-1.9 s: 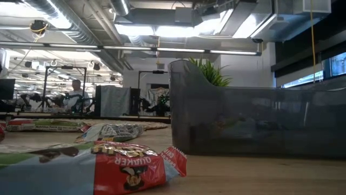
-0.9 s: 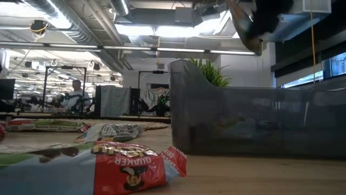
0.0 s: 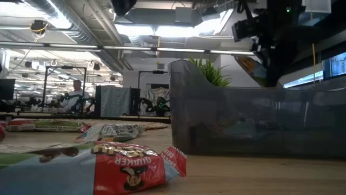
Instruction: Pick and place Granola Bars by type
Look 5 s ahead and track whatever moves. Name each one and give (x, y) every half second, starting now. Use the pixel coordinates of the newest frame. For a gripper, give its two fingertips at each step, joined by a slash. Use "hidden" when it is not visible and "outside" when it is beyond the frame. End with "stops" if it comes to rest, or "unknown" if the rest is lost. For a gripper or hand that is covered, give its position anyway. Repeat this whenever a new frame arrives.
brown and blue granola bar: (258, 75) (269, 102) hidden hidden hidden hidden hidden hidden hidden hidden hidden
white printed granola bar: (110, 133) (110, 133) (110, 133) (110, 133) (110, 133) (110, 133) (110, 133) (110, 133) (110, 133) (108, 132) (102, 124)
robot's left gripper: outside outside outside (153, 3)/outside (143, 33)/(149, 9) (125, 75)/(140, 64) (116, 104)/(136, 97) (104, 132)/(129, 129) (102, 141)/(127, 140) (100, 143)/(120, 142) (102, 139)/(108, 139)
robot's right gripper: (269, 87)/(267, 86) (293, 109)/(289, 107) (299, 114)/(294, 112) (300, 103)/(292, 100) (278, 55)/(274, 63) (276, 51)/(272, 60) stops

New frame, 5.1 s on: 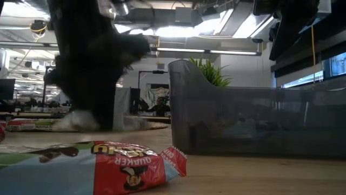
white printed granola bar: (100, 122) hidden hidden hidden hidden hidden hidden hidden (253, 55) hidden hidden
robot's left gripper: (102, 129)/(108, 129) (156, 30)/(160, 25) outside outside outside outside outside outside (141, 5)/outside (109, 48)/(106, 38) (65, 95)/(66, 96)
robot's right gripper: (276, 51)/(272, 60) (245, 22)/(243, 36) outside outside outside outside outside outside (254, 68)/(255, 70) (264, 98)/(265, 97) (270, 106)/(270, 105)

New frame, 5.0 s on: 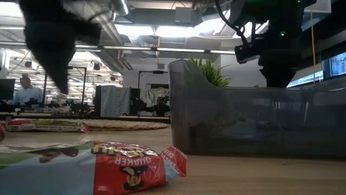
green and red granola bar: (47, 126) (47, 126) (47, 126) (47, 126) (47, 126) (46, 126) (50, 121) (67, 100) hidden hidden hidden
robot's left gripper: (65, 95)/(66, 96) (45, 116)/(48, 118) (50, 116)/(52, 118) (52, 116)/(54, 118) (51, 119)/(51, 123) (47, 131)/(46, 135) (48, 132)/(48, 133) (88, 90)/(89, 88) outside outside outside
robot's right gripper: (270, 106)/(270, 105) (272, 107)/(273, 105) (272, 107)/(273, 105) (272, 107)/(273, 105) (272, 107)/(273, 105) (272, 107)/(273, 105) (270, 103)/(271, 102) (249, 53)/(250, 59) outside outside outside

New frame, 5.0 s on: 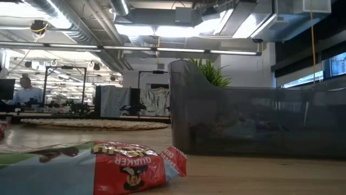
green and red granola bar: hidden hidden hidden hidden hidden hidden hidden (262, 11) (334, 27) (343, 55) hidden
robot's left gripper: outside outside outside outside outside outside outside outside outside (122, 27)/(118, 10) (108, 26)/(105, 9)
robot's right gripper: outside outside outside outside outside outside outside (260, 23)/(259, 31) outside outside outside

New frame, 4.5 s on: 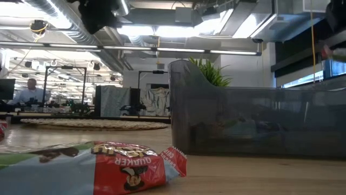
red and blue Quaker granola bar: (86, 168) (86, 168) (86, 168) (86, 168) (86, 168) (86, 168) (86, 168) (86, 168) (85, 157) (80, 101) hidden
robot's left gripper: (122, 27)/(118, 10) (108, 26)/(105, 9) (107, 26)/(106, 9) (107, 31)/(104, 6) outside (120, 11)/outside (83, 120)/(74, 99) (47, 182)/outside (44, 179)/outside (34, 151)/(13, 158) outside

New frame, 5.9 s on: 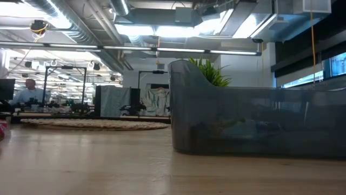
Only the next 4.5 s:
robot's left gripper: outside outside outside outside outside outside outside outside (159, 23)/(166, 11) (131, 30)/(135, 22)

